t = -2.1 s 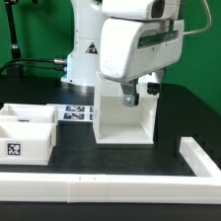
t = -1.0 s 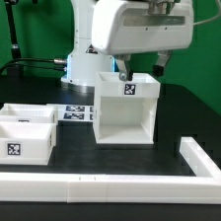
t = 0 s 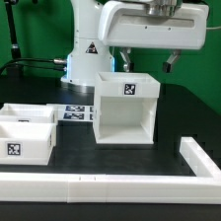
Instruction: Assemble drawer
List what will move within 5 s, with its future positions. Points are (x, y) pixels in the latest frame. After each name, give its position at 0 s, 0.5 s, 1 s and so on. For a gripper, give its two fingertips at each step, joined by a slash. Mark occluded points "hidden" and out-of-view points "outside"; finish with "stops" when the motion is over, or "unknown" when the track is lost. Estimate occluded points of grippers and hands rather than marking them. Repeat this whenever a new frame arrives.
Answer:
white drawer housing: (126, 108) (126, 108) (126, 108) (126, 108) (128, 113) (129, 117) (131, 122) (134, 122) (136, 123) (145, 124) (157, 125)
gripper: (132, 71)/(163, 71) (139, 80)/(170, 81) (147, 83)/(159, 83) (152, 83)/(154, 83) (151, 83)/(153, 83) (159, 94)/(162, 94) (162, 94)/(164, 94) (160, 98)/(163, 99) (162, 99)/(164, 99) (161, 99)/(162, 100) (167, 101)/(168, 101)

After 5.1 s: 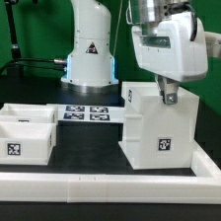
white drawer housing: (160, 125) (164, 129) (169, 134) (174, 138) (175, 139) stops
gripper: (169, 102)/(170, 102) (174, 105)/(175, 106) (177, 107)/(178, 107) (186, 117)/(187, 118) (185, 118)/(189, 120) (179, 114)/(199, 123) (151, 89)/(184, 89) (134, 90)/(174, 90) (87, 88)/(131, 86) (77, 91)/(120, 88) (57, 102)/(98, 102)

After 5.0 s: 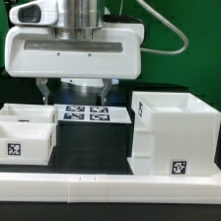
white drawer with knob: (22, 143) (22, 143) (22, 143) (22, 143) (22, 143) (23, 142) (27, 140) (36, 135) (42, 134) (51, 139) (59, 143)
gripper: (57, 102)/(98, 102) (36, 122)/(76, 123) (36, 123)/(76, 124) (29, 137)/(67, 138) (30, 143)/(68, 144) (45, 144)/(59, 144) (51, 144)/(53, 144) (56, 142)/(58, 142) (66, 134)/(68, 134) stops

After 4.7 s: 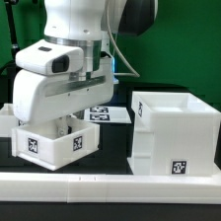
white drawer with knob: (56, 142) (61, 143) (68, 144) (75, 144) (78, 146) (94, 152) (99, 155) (105, 157) (114, 163) (113, 165) (119, 165)
gripper: (66, 136)/(68, 135) (64, 136)/(65, 135) (62, 136)/(63, 135) (62, 137)/(62, 136) (66, 140)/(67, 139) (74, 145)/(74, 144) (81, 147)/(81, 146) (84, 149)/(84, 148) (94, 155)/(94, 154) (93, 156)/(93, 154) (99, 156)/(98, 155)

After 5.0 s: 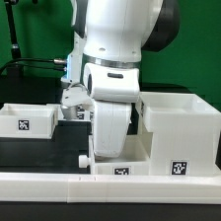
gripper: (99, 156)/(98, 155) (107, 156)/(107, 154) (108, 155)/(108, 154) (108, 155)/(108, 154) (107, 157)/(107, 152) (109, 149)/(109, 132) (79, 137)/(81, 120) (64, 143)/(68, 125) (63, 143)/(68, 126) (62, 144)/(64, 127) (54, 150)/(52, 131)

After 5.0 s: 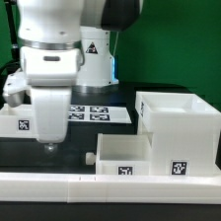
white drawer with knob: (123, 164) (123, 164) (127, 164) (128, 164) (137, 165) (143, 165) (143, 165) (154, 164) (167, 164) (169, 164) (169, 164)
gripper: (54, 150)/(52, 131) (43, 149)/(44, 130) (78, 155)/(74, 135) (81, 156)/(78, 135) (102, 158)/(96, 137) (102, 158)/(95, 137) (92, 159)/(86, 137) (104, 159)/(100, 137) (119, 159)/(113, 137) (108, 154)/(104, 133) (95, 137)/(94, 118)

